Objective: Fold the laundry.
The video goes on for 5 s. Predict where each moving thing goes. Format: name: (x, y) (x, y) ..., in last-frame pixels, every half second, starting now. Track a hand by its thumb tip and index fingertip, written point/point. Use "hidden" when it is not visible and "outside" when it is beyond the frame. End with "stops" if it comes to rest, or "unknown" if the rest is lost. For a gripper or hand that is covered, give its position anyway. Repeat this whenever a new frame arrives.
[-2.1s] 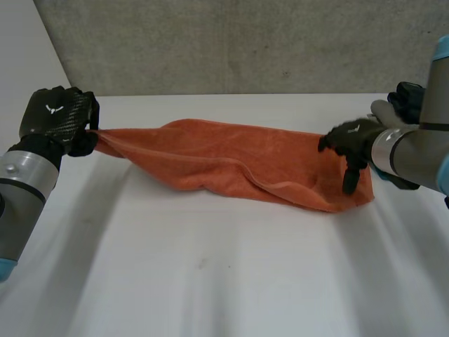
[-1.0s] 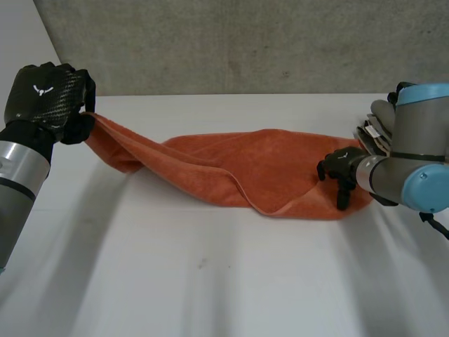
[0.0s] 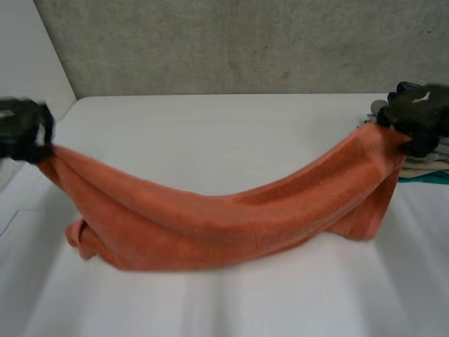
orange towel: (224, 209) (204, 151) (169, 133) (140, 144) (206, 189) (245, 213) (244, 205) (244, 208) (243, 205) (221, 186) (168, 140)
left robot hand: (51, 152)/(48, 143) (68, 73)/(68, 63) outside outside outside (115, 120)/(116, 112) (113, 90)/(113, 80) (112, 98)/(112, 88) (110, 122)/(111, 112) (101, 101)/(102, 91) (81, 14)/(79, 2)
right robot hand: (405, 148)/(389, 128) (387, 72)/(367, 57) (331, 91)/(311, 75) (228, 166)/(218, 154) (284, 221)/(254, 186) (329, 238)/(289, 188) (357, 199)/(324, 146) (332, 206)/(323, 197) (356, 189)/(342, 178) (360, 152)/(343, 124) (335, 86)/(319, 16)

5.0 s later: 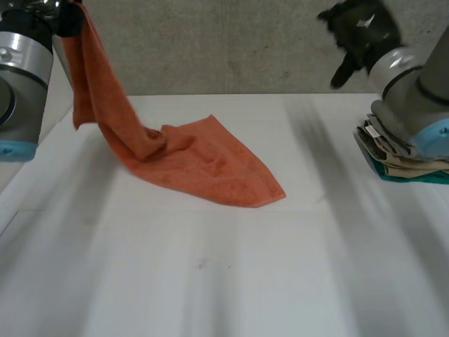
orange towel: (168, 140) (181, 130) (155, 138) (145, 138) (179, 151) (249, 197) (256, 199) (256, 199) (239, 179) (227, 174) (226, 189)
left robot hand: (81, 14)/(79, 2) outside outside (32, 1)/(34, 0) outside (119, 146)/(121, 138) (116, 176)/(118, 168) (115, 178)/(116, 170) (77, 150)/(76, 141) (50, 164)/(55, 148) (47, 217)/(63, 191)
right robot hand: (335, 86)/(319, 16) (236, 158)/(203, 109) (251, 143)/(228, 112) (258, 128)/(231, 87) (262, 163)/(245, 139) (333, 244)/(298, 194) (369, 232)/(344, 180) (351, 222)/(347, 191) (405, 170)/(394, 152) (427, 162)/(408, 145) (408, 202)/(387, 185)

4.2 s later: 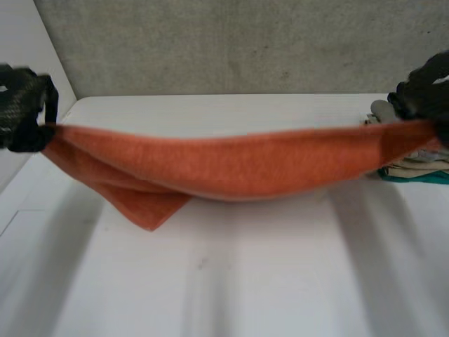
orange towel: (228, 166) (227, 180) (226, 195) (227, 205) (237, 195) (245, 188) (244, 189) (244, 189) (287, 198) (235, 197) (218, 199)
left robot hand: (53, 132)/(51, 123) (49, 185)/(58, 166) (45, 238)/(66, 208) (50, 269)/(78, 229) (91, 211)/(111, 163) (120, 164)/(135, 108) (121, 169)/(138, 105) (133, 177)/(150, 108) (130, 170)/(146, 97) (125, 168)/(141, 91) (135, 170)/(153, 91)
right robot hand: (438, 138)/(421, 121) (420, 178)/(400, 161) (401, 218)/(378, 201) (381, 238)/(358, 219) (358, 181)/(341, 151) (346, 134)/(332, 91) (369, 173)/(353, 126) (386, 219)/(374, 192) outside (184, 243)/(149, 219) (190, 242)/(160, 218)

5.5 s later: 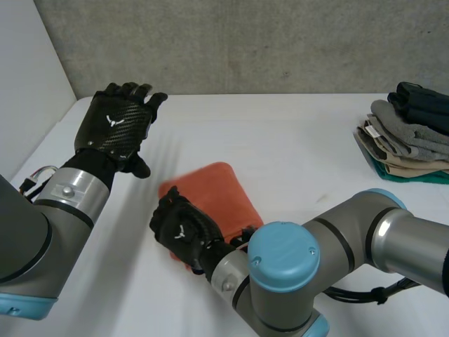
orange towel: (212, 216) (214, 215) (215, 214) (214, 214) (214, 214) (213, 190) (335, 131) (433, 88) (429, 101) stops
left robot hand: (146, 174)/(165, 95) (198, 230)/(210, 161) (168, 235)/(178, 169) (218, 196)/(268, 110) (242, 184)/(309, 91) (235, 172)/(297, 82) (230, 151)/(286, 54) (227, 136)/(279, 32) (240, 130)/(290, 28) (209, 100)/(237, 11) (28, 131)/(35, 57)
right robot hand: (193, 269)/(154, 230) (241, 216)/(217, 158) (257, 214)/(230, 163) (246, 247)/(207, 192) (232, 258)/(194, 203) (220, 213)/(199, 184) outside outside outside outside (295, 133)/(269, 68)

